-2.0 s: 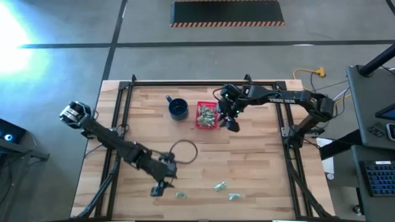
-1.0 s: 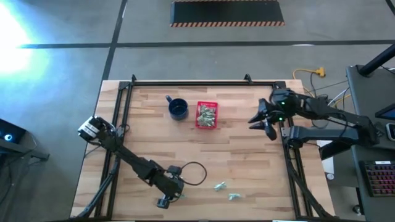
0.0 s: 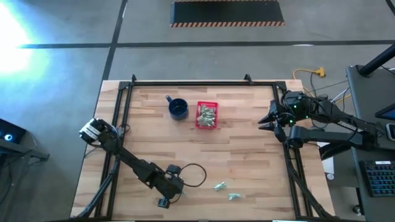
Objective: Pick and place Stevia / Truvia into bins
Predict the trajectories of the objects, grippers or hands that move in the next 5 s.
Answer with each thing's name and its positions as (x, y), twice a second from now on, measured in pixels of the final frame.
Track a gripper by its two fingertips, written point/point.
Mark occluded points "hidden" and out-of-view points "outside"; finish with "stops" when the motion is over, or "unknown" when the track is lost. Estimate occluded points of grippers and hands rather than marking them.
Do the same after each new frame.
green and white sweetener packet: (181, 192) (187, 174) (189, 150) (189, 123) (202, 112) (206, 111) stops
robot's left gripper: (178, 190)/(177, 192) (186, 177)/(186, 177) (197, 147)/(197, 147) (193, 138)/(193, 138) (202, 110)/(202, 110) (202, 110)/(204, 114) (190, 115)/(192, 121) (182, 117)/(184, 123) stops
robot's right gripper: (259, 128)/(258, 124) (259, 128)/(258, 124) (257, 130)/(257, 126) (249, 135)/(249, 132) (246, 134)/(246, 131) (243, 137)/(242, 133) (235, 164)/(234, 160) (233, 192)/(231, 189) (235, 198)/(235, 195) stops

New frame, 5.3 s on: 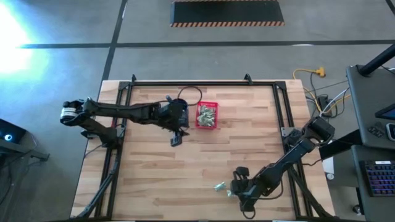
green and white sweetener packet: (232, 193) (222, 163) (211, 126) (208, 113) (207, 114) (206, 115) (206, 115) (206, 115) (206, 115) hidden hidden
green and white sweetener packet: (220, 186) (220, 186) (220, 186) (220, 186) (220, 186) (220, 186) (220, 186) (217, 186) (216, 167) (213, 140) (209, 113)
robot's left gripper: (188, 127)/(189, 133) (192, 136)/(191, 143) (185, 142)/(183, 148) (180, 148)/(179, 154) (184, 147)/(185, 153) (208, 166)/(209, 173) (222, 180)/(222, 187) (216, 185)/(216, 189) (216, 178)/(216, 178) (207, 124)/(207, 124) (207, 109)/(208, 111)
robot's right gripper: (234, 192)/(234, 192) (222, 162)/(222, 162) (215, 125)/(215, 125) (211, 114)/(212, 113) (211, 140)/(210, 136) (235, 154)/(234, 150) (244, 146)/(244, 143) (246, 138)/(246, 134) (244, 139)/(245, 136) (243, 140)/(243, 137) (240, 142)/(240, 139)

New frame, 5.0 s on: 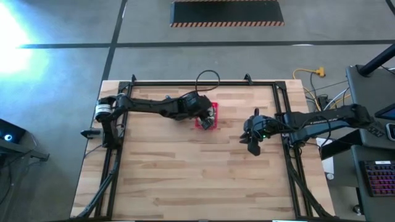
robot's left gripper: (208, 109)/(209, 110) (208, 107)/(211, 114) (181, 105)/(183, 112) (161, 109)/(162, 115) (156, 112)/(157, 118) (153, 115)/(153, 122) (156, 122)/(156, 129) (158, 126)/(158, 132) (160, 128)/(160, 133) stops
robot's right gripper: (240, 142)/(240, 139) (234, 141)/(234, 138) (248, 123)/(248, 120) (251, 120)/(251, 116) (254, 121)/(254, 117) (263, 122)/(263, 118) (258, 127)/(257, 123) (251, 132)/(251, 129) (249, 134)/(249, 131) stops

